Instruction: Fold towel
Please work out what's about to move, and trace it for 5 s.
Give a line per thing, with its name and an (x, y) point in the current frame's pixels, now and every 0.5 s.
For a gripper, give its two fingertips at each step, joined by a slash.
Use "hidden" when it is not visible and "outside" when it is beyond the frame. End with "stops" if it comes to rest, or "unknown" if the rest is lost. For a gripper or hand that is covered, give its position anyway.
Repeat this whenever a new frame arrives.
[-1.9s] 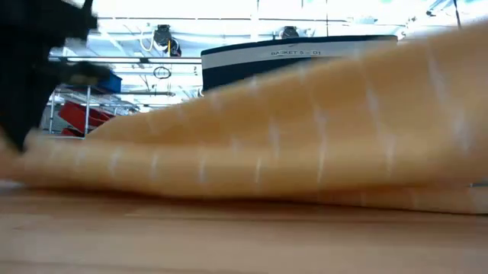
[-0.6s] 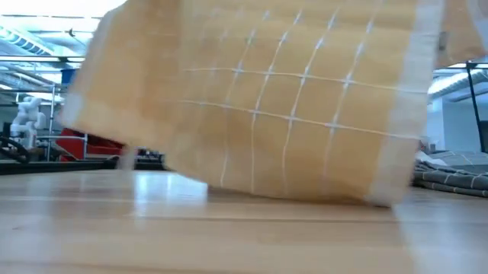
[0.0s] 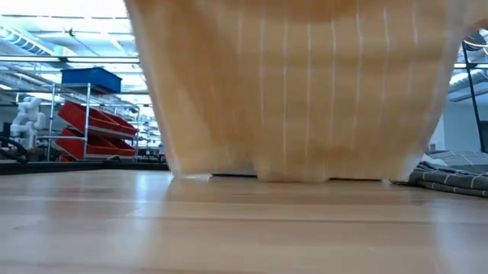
yellow checked towel: (294, 53) (297, 99) (290, 107) (274, 137) (274, 137) (274, 137) (274, 137) (274, 137) (275, 138) (277, 140) (279, 148)
robot's left gripper: outside (119, 59)/(119, 59) (63, 68)/(62, 68) (42, 71)/(4, 61) (79, 64)/(40, 55) (107, 59)/(77, 52) (174, 114)/(173, 116) (191, 157)/(193, 149) (207, 171)/(211, 163) (208, 176)/(209, 173) (214, 149)/(214, 149)

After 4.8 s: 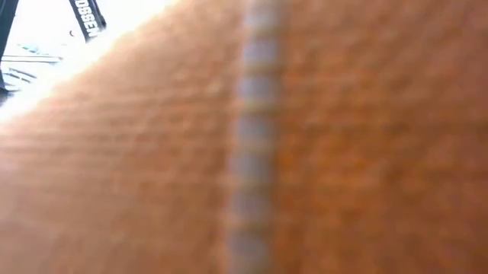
yellow checked towel: (278, 141) (281, 160) (273, 173) (261, 166) (254, 141) (240, 141) (229, 145) (229, 158) (236, 174) (246, 181) (247, 185)
navy and white striped basket: hidden (302, 110) (302, 110) (302, 110) (302, 110) (302, 110) (298, 111) (288, 112) stops
robot's left gripper: (209, 169)/(209, 168) (208, 126)/(208, 126) (177, 98)/(177, 98) (153, 37)/(153, 37) outside outside outside (128, 35)/(128, 35) (135, 75)/(135, 75) (138, 77)/(139, 81) (118, 76)/(95, 63)
robot's right gripper: outside outside outside (416, 53)/(416, 53) (380, 11)/(380, 11) (350, 44)/(350, 44) (337, 90)/(337, 90) (334, 113)/(334, 111) (359, 111)/(355, 106) (409, 43)/(377, 60) (473, 163)/(411, 160)

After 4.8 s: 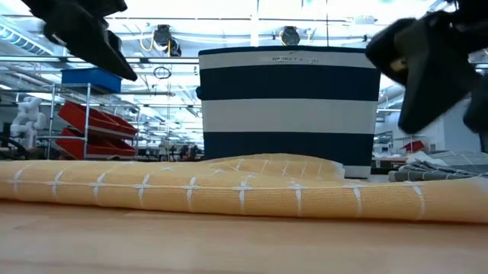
yellow checked towel: (252, 186) (240, 184) (229, 182) (229, 181) (234, 172) (239, 149) (243, 126) (249, 117) (254, 112) (255, 132) (255, 158)
robot's left gripper: (136, 80)/(129, 79) (85, 85)/(39, 70) (58, 118)/outside (40, 155)/outside (27, 205)/outside (46, 199)/(38, 202) (85, 104)/(85, 105) outside outside outside (185, 39)/(185, 41)
robot's right gripper: (466, 124)/(407, 129) (468, 225)/(418, 206) (435, 212)/(435, 211) (437, 197)/(437, 196) (435, 192)/(435, 192) (435, 191)/(435, 191) (436, 107)/(436, 107) outside outside outside (382, 8)/(381, 9)

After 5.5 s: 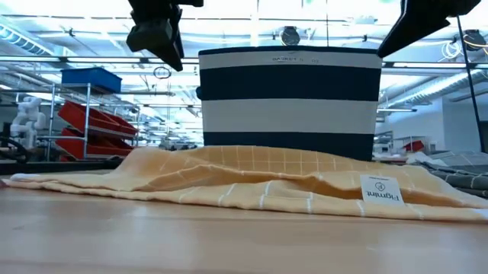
robot's left gripper: (182, 57)/(179, 69) (170, 89)/(151, 94) (172, 126)/(146, 131) (187, 132)/(163, 136) (187, 154)/(158, 157) (187, 165)/(155, 169) (191, 182)/(172, 192) (171, 187)/(148, 195) (153, 190)/(129, 198) (150, 171)/(130, 180) (114, 180)/(102, 184)
robot's right gripper: (381, 55)/(380, 52) (409, 7)/(385, 25) (454, 124)/(393, 126) (456, 148)/(437, 148) (431, 177)/(431, 177) (436, 205)/(436, 205) (438, 219)/(438, 219) (464, 230)/(464, 230) (481, 237)/(481, 237) outside outside

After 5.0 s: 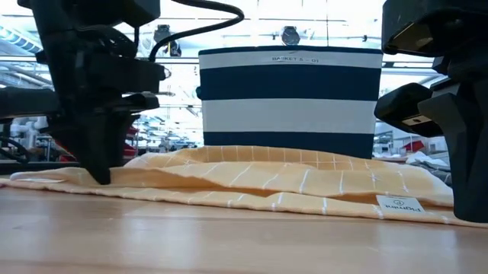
yellow checked towel: (255, 185) (248, 185) (242, 185) (240, 185) (240, 185) (240, 185) (240, 185) (240, 185) (240, 185) (241, 185) (247, 185)
robot's left gripper: (114, 180)/(102, 184) (89, 162)/(86, 163) (60, 160)/(59, 161) (53, 160)/(52, 160) (47, 161)/(46, 161) (50, 161)/(48, 161) stops
robot's right gripper: outside outside outside outside outside outside/(465, 171) outside/(474, 196) outside/(473, 195) outside/(477, 208) outside/(486, 201) outside

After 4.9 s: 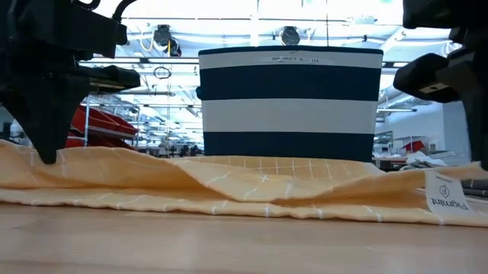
yellow checked towel: (244, 185) (257, 187) (259, 193) (259, 200) stops
robot's left gripper: (51, 161)/(50, 161) (36, 162)/(35, 162) (40, 162)/(38, 162) (41, 163)/(40, 163) (28, 163)/(27, 163) (31, 163)/(30, 163) stops
robot's right gripper: outside outside outside outside outside/(484, 177) outside outside outside outside outside outside

